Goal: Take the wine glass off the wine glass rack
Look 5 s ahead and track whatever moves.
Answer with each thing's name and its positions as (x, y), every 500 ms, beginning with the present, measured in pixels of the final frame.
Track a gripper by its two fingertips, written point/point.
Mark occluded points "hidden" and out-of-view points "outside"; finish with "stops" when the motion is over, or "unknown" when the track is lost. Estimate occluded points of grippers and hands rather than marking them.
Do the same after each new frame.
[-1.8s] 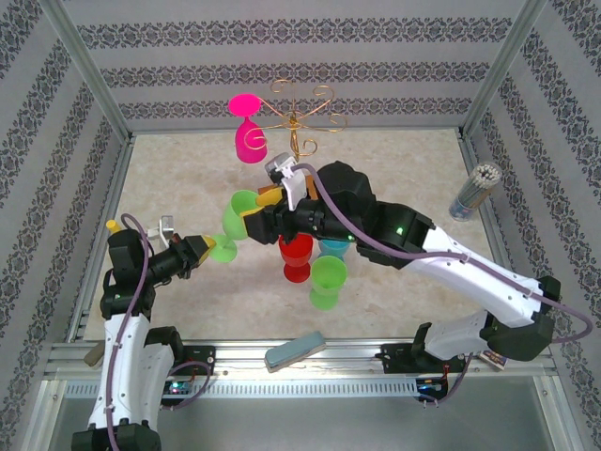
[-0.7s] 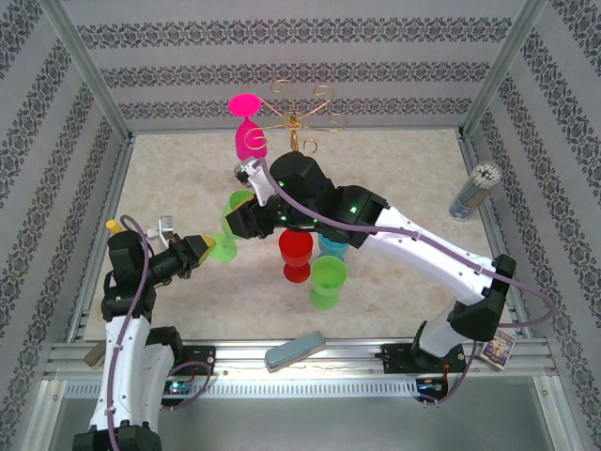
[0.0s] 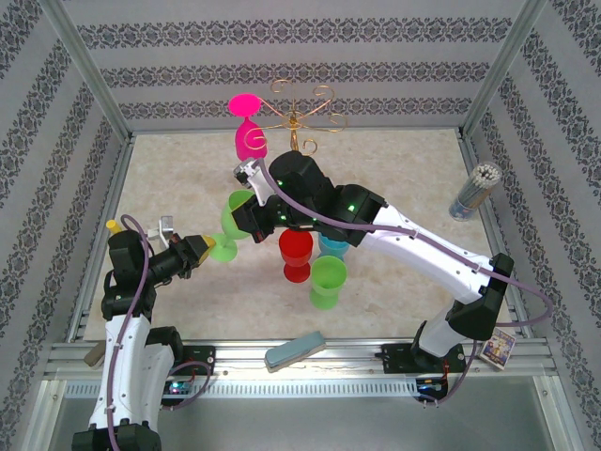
green plastic wine glass: (235, 222) (232, 225) (240, 233) (251, 251) (268, 274) (284, 286) (288, 290) stops
robot's left gripper: (214, 242)/(214, 241) (213, 243)/(214, 239) (210, 243)/(212, 237) (201, 239)/(206, 233) (195, 237)/(201, 231) (195, 236)/(202, 229) (195, 236)/(202, 229) (195, 236)/(202, 229) (195, 236)/(202, 229) (195, 236)/(202, 229) (192, 224)/(200, 217)
robot's right gripper: (232, 217)/(232, 217) (231, 220)/(231, 219) (238, 224)/(238, 224) (246, 249)/(246, 248) (254, 276)/(254, 275) (266, 292)/(266, 291) (273, 293)/(273, 292) (273, 294)/(274, 294) (274, 298)/(278, 294) (270, 295)/(283, 284) (282, 258)/(298, 248)

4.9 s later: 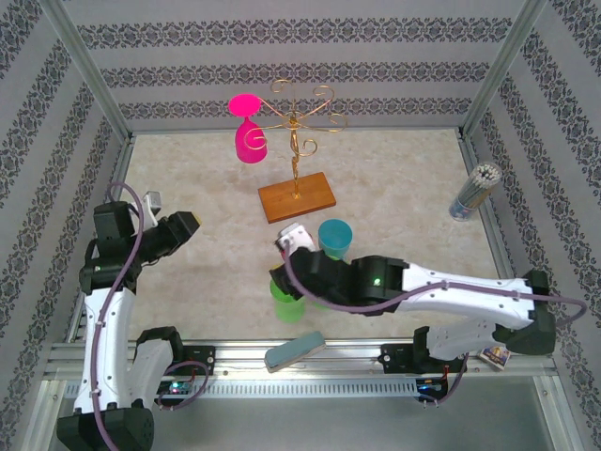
pink plastic wine glass: (249, 132) (249, 132) (249, 132) (249, 132) (249, 132) (250, 132) (248, 132) (241, 126) (241, 123) stops
robot's left gripper: (192, 228)/(200, 221) (187, 190)/(195, 183) (199, 151)/(209, 144) (212, 122)/(223, 114) (221, 114)/(230, 106) (230, 112)/(237, 104) (232, 109)/(236, 104) (234, 103)/(235, 102) (236, 99)/(237, 99) (238, 96)/(238, 95) (239, 95)/(240, 95)
robot's right gripper: (276, 268)/(292, 257) (283, 242)/(299, 233) (278, 234)/(293, 226) (287, 220)/(302, 213) stops

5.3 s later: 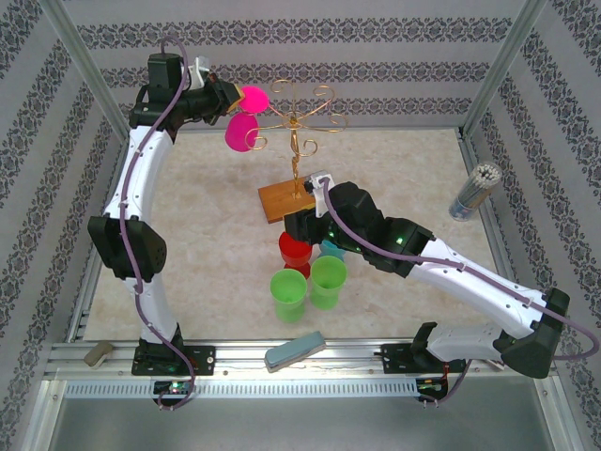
pink plastic wine glass: (246, 121) (250, 121) (252, 121) (251, 126) (246, 130) (234, 142) (205, 161) (189, 194) (180, 213) stops
robot's left gripper: (242, 96)/(242, 96) (244, 92)/(244, 91) (250, 97)/(251, 97) (250, 103)/(250, 102) (246, 107)/(246, 107) (233, 118)/(233, 118) (199, 137)/(199, 137) (192, 174)/(192, 174) (191, 199)/(191, 199) (211, 219)/(212, 219) (209, 235)/(209, 235)

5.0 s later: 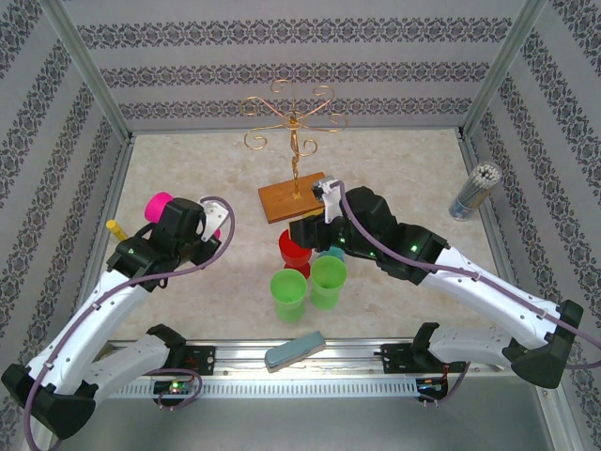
pink plastic wine glass: (178, 217) (174, 218) (177, 218) (188, 220) (194, 220) (193, 219) (193, 219) (196, 220) (198, 221) (200, 220) (214, 219)
robot's left gripper: (209, 235)/(209, 235) (199, 241)/(200, 242) (198, 249)/(199, 250) (202, 257)/(202, 258) (200, 258)/(200, 258) (199, 256)/(199, 256) (199, 256)/(199, 256) (201, 257)/(201, 257) stops
robot's right gripper: (290, 224)/(303, 219) (296, 208)/(309, 204) (288, 200)/(301, 196) (268, 195)/(280, 190) (235, 200)/(246, 194) (200, 215)/(211, 203) (190, 212)/(201, 199) (189, 218)/(199, 205) (193, 215)/(194, 213) (194, 216)/(194, 216) (203, 212)/(204, 212)

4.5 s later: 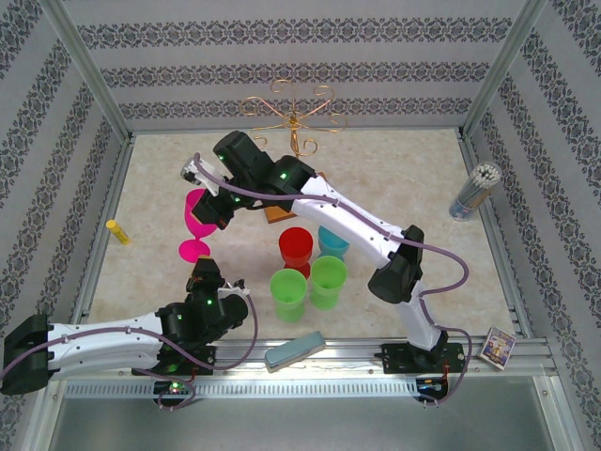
pink plastic wine glass: (200, 220) (214, 219) (229, 217) (242, 216) (249, 219) (253, 223) (255, 231) (257, 240) (256, 242) (258, 246) (258, 249)
robot's left gripper: (203, 255)/(201, 259) (203, 254)/(200, 260) (201, 252)/(197, 260) (194, 239)/(195, 249) (185, 232)/(192, 242) (174, 225)/(189, 236) (166, 225)/(187, 234) (160, 222)/(182, 229) (158, 218)/(181, 222) (162, 216)/(184, 217) (162, 214)/(183, 214)
robot's right gripper: (194, 216)/(194, 215) (204, 212)/(204, 212) (219, 208)/(220, 208) (233, 216)/(233, 215) (241, 214)/(242, 214) (245, 218)/(246, 218) (243, 229)/(243, 229) (245, 236)/(245, 236) (243, 237)/(243, 237) (243, 244)/(244, 244) (244, 247)/(244, 247)

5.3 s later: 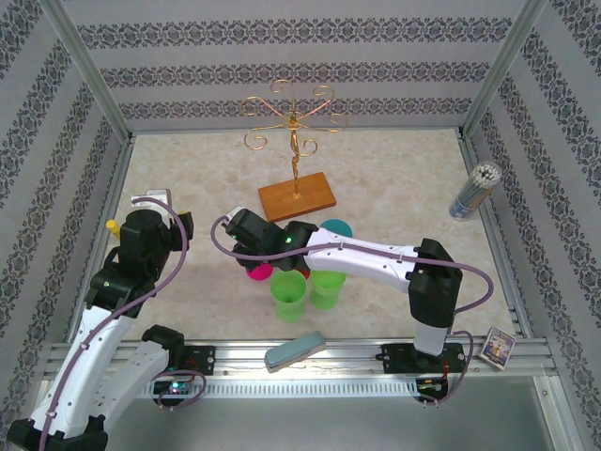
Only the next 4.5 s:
robot's left gripper: (163, 215)/(184, 214) (164, 215)/(185, 214) (169, 215)/(190, 214) (169, 213)/(191, 211) (169, 205)/(196, 201) (157, 220)/(191, 212) (163, 211)/(197, 206) (168, 210)/(200, 206) (173, 214)/(205, 212) (173, 211)/(205, 209)
robot's right gripper: (243, 249)/(246, 246) (239, 254)/(250, 244) (240, 239)/(256, 227) (321, 213)/(343, 205) (374, 213)/(409, 215) (392, 214)/(425, 219) (394, 210)/(427, 214) (387, 204)/(419, 204) stops

